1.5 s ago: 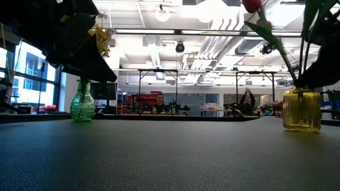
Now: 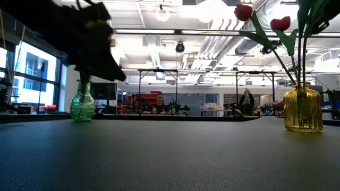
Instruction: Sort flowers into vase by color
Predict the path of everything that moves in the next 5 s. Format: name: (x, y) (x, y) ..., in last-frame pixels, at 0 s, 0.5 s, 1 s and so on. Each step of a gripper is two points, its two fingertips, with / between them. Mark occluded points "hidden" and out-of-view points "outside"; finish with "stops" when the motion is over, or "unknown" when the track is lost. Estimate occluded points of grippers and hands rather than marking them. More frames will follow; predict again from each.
left gripper: (123, 81)/(126, 77) (143, 78)/(146, 75) (151, 77)/(154, 74) (151, 77)/(154, 74) (148, 69)/(157, 62) (129, 56)/(132, 45) (117, 45)/(116, 38) (100, 49)/(97, 46) (92, 49)/(89, 47) (88, 41)/(86, 38) (88, 46)/(86, 43)
right gripper: (309, 37)/(307, 33) outside outside (277, 28)/(275, 23) (279, 40)/(277, 36) stops

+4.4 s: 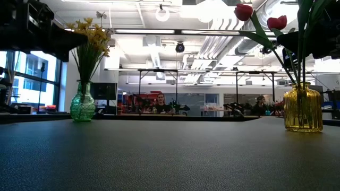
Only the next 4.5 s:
left gripper: (88, 40)/(86, 37) (88, 45)/(86, 42) (85, 45)/(83, 42) stops

